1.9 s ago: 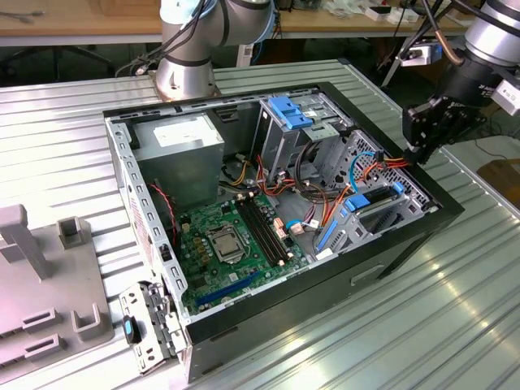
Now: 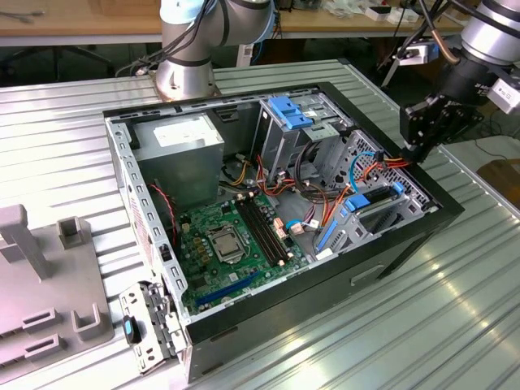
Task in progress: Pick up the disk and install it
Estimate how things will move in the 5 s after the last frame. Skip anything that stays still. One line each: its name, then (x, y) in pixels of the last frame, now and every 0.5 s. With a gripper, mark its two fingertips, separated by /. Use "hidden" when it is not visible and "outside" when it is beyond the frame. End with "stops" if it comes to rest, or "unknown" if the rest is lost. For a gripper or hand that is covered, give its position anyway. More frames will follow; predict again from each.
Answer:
gripper: (408, 156)/(419, 155) (412, 156)/(415, 156) (412, 155)/(416, 155) (413, 154)/(416, 154) (412, 154)/(416, 154) (411, 155)/(415, 155) (407, 156)/(411, 156) (406, 157)/(410, 157) stops

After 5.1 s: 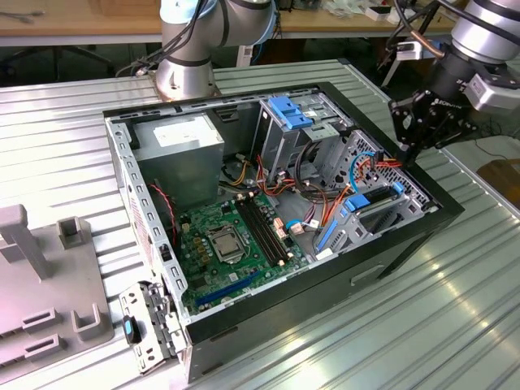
black SATA power connector: (404, 162) (403, 162) (403, 163) (401, 164) (396, 165) (395, 166) (394, 167) stops
gripper: (403, 158)/(407, 158) (403, 158)/(407, 159) (403, 158)/(407, 159) (402, 158)/(407, 159) (397, 160)/(402, 161) (396, 160)/(401, 162) stops

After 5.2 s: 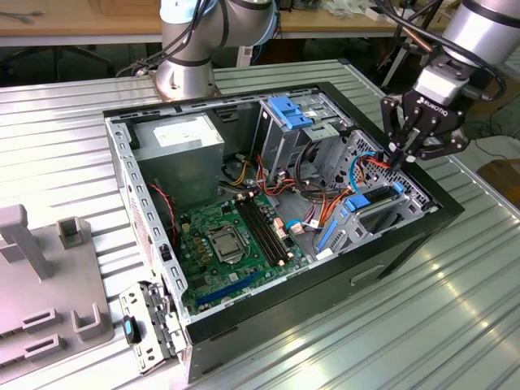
black SATA power connector: (391, 168) (390, 169) (389, 169) (388, 169) (388, 169) (386, 171) (385, 173) (385, 177) (385, 179) stops
gripper: (394, 162)/(398, 165) (394, 162)/(398, 165) (393, 163)/(397, 165) (393, 163)/(396, 166) (392, 163)/(396, 166) (389, 164)/(393, 167) (391, 167)/(394, 170) (390, 170)/(394, 174) (391, 173)/(394, 176) (389, 177)/(392, 181) (389, 178)/(392, 181)

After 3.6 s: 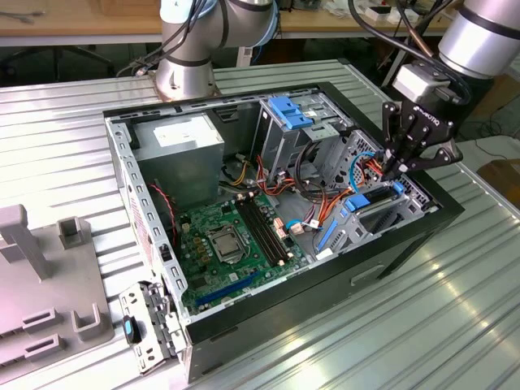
gripper: (391, 171)/(394, 174) (391, 173)/(394, 177) (389, 178)/(392, 181) stops

